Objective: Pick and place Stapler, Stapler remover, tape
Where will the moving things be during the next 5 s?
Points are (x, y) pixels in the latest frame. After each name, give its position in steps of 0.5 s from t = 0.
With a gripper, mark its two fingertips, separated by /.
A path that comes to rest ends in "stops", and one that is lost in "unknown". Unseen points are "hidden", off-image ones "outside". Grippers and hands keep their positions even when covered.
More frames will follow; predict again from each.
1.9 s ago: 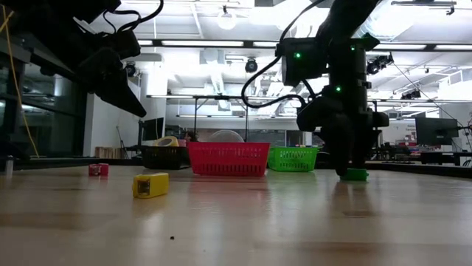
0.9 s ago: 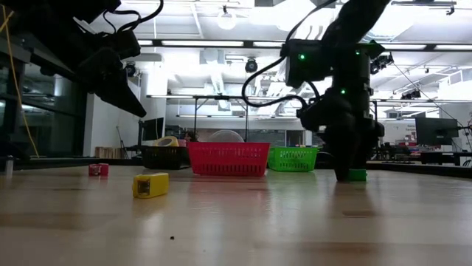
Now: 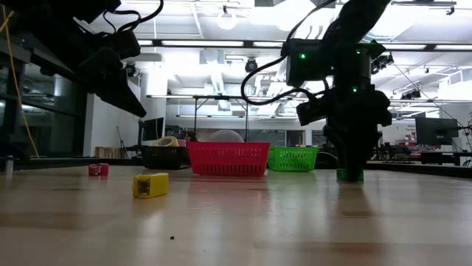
small green stapler: (350, 175) (354, 175) (356, 175) (358, 175) (358, 175) (358, 175) (358, 175) (358, 175) (357, 175) (309, 154) (248, 112)
robot's right gripper: (364, 185)/(355, 181) (361, 184)/(357, 182) (353, 184)/(350, 183) (350, 184)/(345, 182) (363, 185)/(355, 181) (377, 185)/(366, 182) (381, 185)/(367, 182) (368, 185)/(359, 183) (361, 184)/(357, 184) (314, 158)/(313, 159) (250, 115)/(250, 116)

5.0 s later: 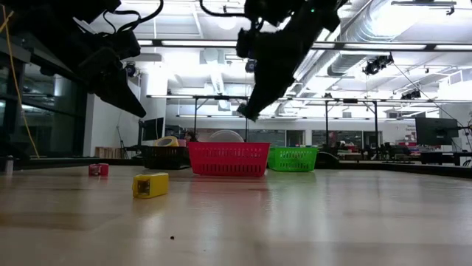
small green stapler: (248, 112) (246, 137) (248, 138) hidden hidden hidden hidden hidden hidden hidden hidden
robot's right gripper: (250, 115)/(250, 116) (245, 140)/(245, 140) (247, 142)/(247, 142) (255, 145)/(257, 146) (290, 106)/(292, 111) (379, 87)/(377, 96) outside outside outside outside outside

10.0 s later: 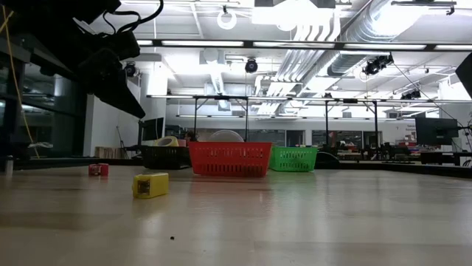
small red stapler: hidden hidden (414, 177) (282, 140) (253, 134) hidden hidden hidden hidden hidden hidden
robot's right gripper: outside outside (418, 181)/(414, 181) (276, 140)/(277, 140) (242, 116)/(243, 116) (225, 132)/(227, 131) (225, 144)/(227, 144) (222, 142)/(228, 141) (246, 102)/(251, 106) (307, 121)/(310, 127) (339, 97)/(337, 108)

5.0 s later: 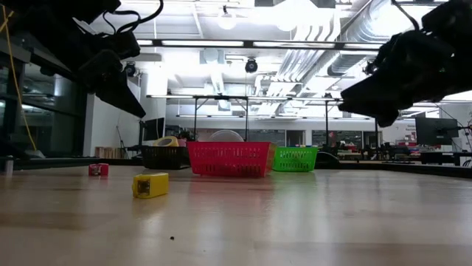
robot's left gripper: (144, 114)/(144, 113) (144, 114)/(144, 113) (144, 113)/(145, 113) (131, 124)/(130, 125) (131, 127)/(132, 125) (121, 131)/(115, 131) (116, 138)/(122, 135) (90, 147)/(109, 140) (83, 165)/(107, 160) (86, 170)/(112, 164) (75, 183)/(104, 178)
robot's right gripper: (339, 97)/(337, 108) (355, 101)/(352, 111) (364, 110)/(359, 118) (363, 116)/(359, 123) stops

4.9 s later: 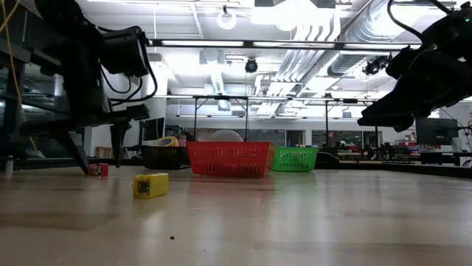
small red stapler: (98, 170) (125, 153) (152, 136) (176, 121) hidden hidden hidden hidden hidden hidden hidden
robot's left gripper: (77, 182)/(105, 178) (83, 176)/(100, 174) (92, 175)/(99, 174) (189, 116)/(193, 114) (220, 131)/(223, 129) (207, 151)/(210, 150) (199, 152)/(215, 148) (183, 110)/(197, 103) (105, 91)/(117, 80) outside outside

